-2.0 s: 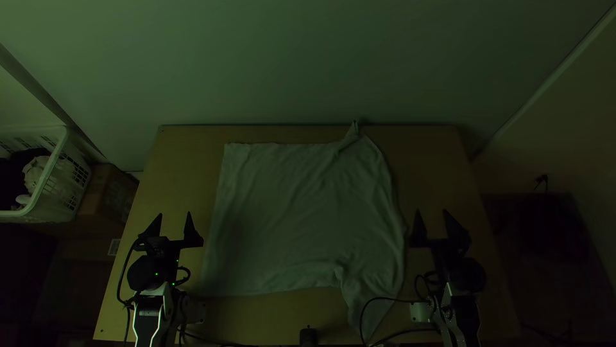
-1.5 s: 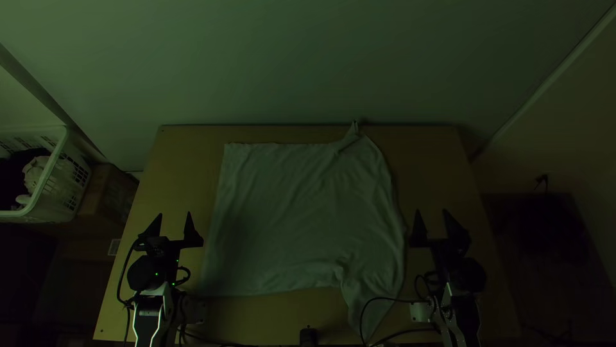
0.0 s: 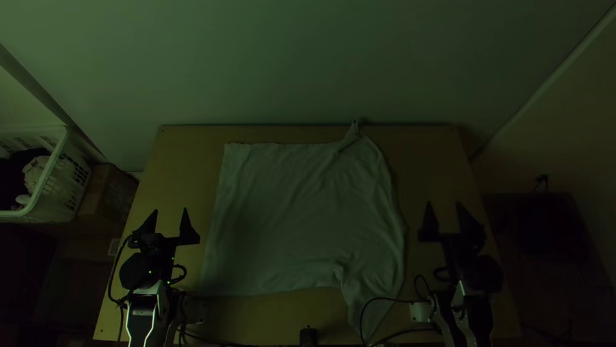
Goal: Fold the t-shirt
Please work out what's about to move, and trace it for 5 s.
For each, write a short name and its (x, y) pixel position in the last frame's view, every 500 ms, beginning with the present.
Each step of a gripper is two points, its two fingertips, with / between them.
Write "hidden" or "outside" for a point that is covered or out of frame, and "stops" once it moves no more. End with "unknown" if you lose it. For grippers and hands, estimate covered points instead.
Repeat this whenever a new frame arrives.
robot's left gripper: (157, 209)/(189, 208) (147, 165)/(182, 165) (168, 126)/(202, 129) (193, 116)/(221, 119) (203, 131)/(227, 133) (209, 136)/(231, 137) (212, 143)/(234, 145) stops
robot's right gripper: (427, 200)/(457, 200) (438, 166)/(473, 166) (432, 117)/(466, 117) (403, 107)/(432, 107) (390, 110)/(415, 113) (381, 117)/(405, 120) (379, 122)/(401, 125) (378, 125)/(401, 129) (375, 131)/(397, 134) (365, 137)/(387, 139) (361, 142)/(383, 143)

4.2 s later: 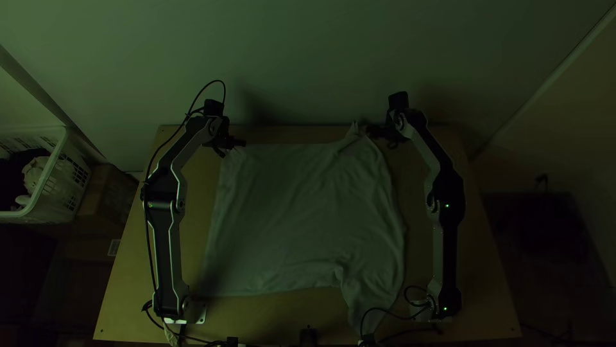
robot's left gripper: (217, 143)/(239, 147) (217, 142)/(239, 146) (216, 143)/(238, 146) (208, 136)/(231, 138) (207, 138)/(229, 139) (205, 143)/(228, 144) (202, 153)/(226, 154) (199, 164)/(223, 165) (198, 183)/(222, 184) stops
robot's right gripper: (370, 135)/(392, 138) (363, 142)/(384, 144) (361, 142)/(382, 143) (366, 131)/(387, 132) (368, 136)/(389, 137) (371, 142)/(394, 142) (373, 153)/(397, 153) (374, 168)/(398, 166) (375, 181)/(399, 179) (374, 191)/(398, 190) (384, 193)/(410, 193)

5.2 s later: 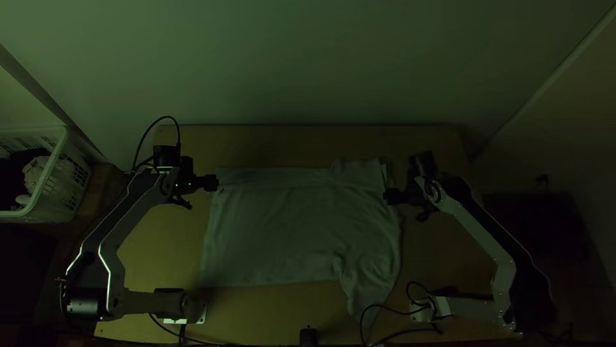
robot's left gripper: (192, 183)/(218, 182) (181, 198)/(209, 202) (182, 235)/(209, 240) (183, 262)/(209, 271) (184, 264)/(208, 275) (183, 265)/(207, 277) (182, 268)/(204, 282) (189, 272)/(206, 292) (189, 270)/(205, 292) (189, 263)/(207, 282) (185, 254)/(204, 272)
robot's right gripper: (388, 197)/(415, 197) (392, 214)/(421, 214) (387, 247)/(416, 251) (384, 264)/(412, 267) (378, 281)/(405, 284) (374, 289)/(401, 289) (374, 289)/(401, 285) (374, 288)/(400, 285) (374, 287)/(400, 284) (377, 270)/(402, 268) (385, 257)/(411, 257)

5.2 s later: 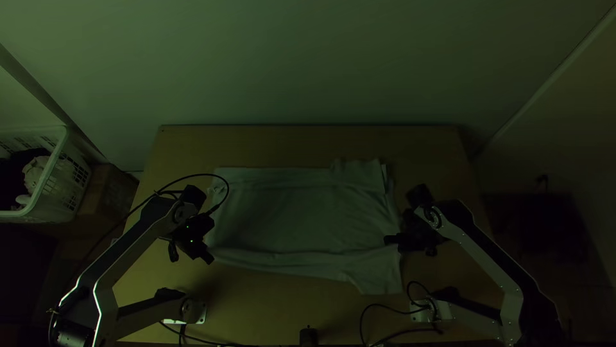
light gray t-shirt: (307, 223) (307, 209) (306, 200) (305, 194) (305, 191) (306, 191) (306, 190) (306, 190) (306, 190) (306, 190) (301, 190)
robot's left gripper: (187, 247)/(207, 264) (185, 234)/(205, 250) (188, 207)/(209, 221) (193, 183)/(214, 195) (197, 175)/(216, 186) (196, 170)/(216, 181) (200, 173)/(219, 174) (198, 187)/(212, 181) (205, 190)/(218, 184) (231, 187)/(245, 182) (229, 189)/(247, 185)
robot's right gripper: (385, 250)/(410, 249) (391, 233)/(418, 232) (390, 210)/(416, 210) (387, 184)/(412, 185) (379, 172)/(402, 173) (381, 154)/(404, 155) (400, 136)/(426, 139) (414, 123)/(440, 132) (419, 119)/(446, 129) (419, 123)/(446, 134) (417, 131)/(442, 142)

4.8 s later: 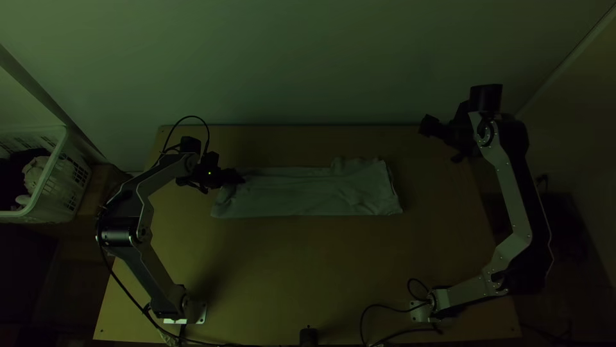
light gray t-shirt: (307, 190) (292, 190) (253, 192) (231, 191) (238, 189) (257, 188) (275, 188) (284, 187) stops
robot's left gripper: (232, 187)/(249, 183) (211, 190)/(231, 187) (161, 190)/(185, 192) (150, 171)/(177, 180) (176, 149)/(202, 165) (224, 142)/(246, 161) (269, 156)/(288, 175) (307, 154)/(329, 170) (294, 139)/(320, 154) (211, 105)/(246, 111) (126, 131)/(166, 129)
robot's right gripper: (418, 127)/(444, 139) (415, 138)/(441, 149) (413, 140)/(438, 151) (413, 145)/(438, 155) (416, 150)/(442, 161) (418, 165)/(442, 177) (413, 175)/(437, 187) (405, 184)/(429, 195) (405, 171)/(429, 179) (425, 135)/(457, 136) (471, 112)/(513, 112)

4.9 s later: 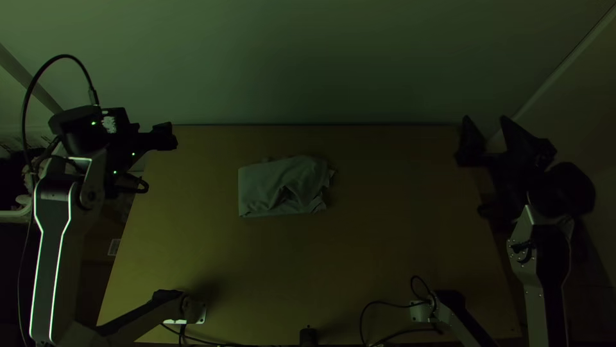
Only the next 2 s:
robot's left gripper: (137, 122)/(176, 121) (118, 161)/(159, 160) (129, 199)/(166, 197) (153, 211)/(185, 207) (154, 213)/(185, 208)
robot's right gripper: (461, 112)/(501, 112) (477, 144)/(521, 142) (457, 189)/(497, 186) (431, 200)/(464, 199) (418, 209)/(446, 209)

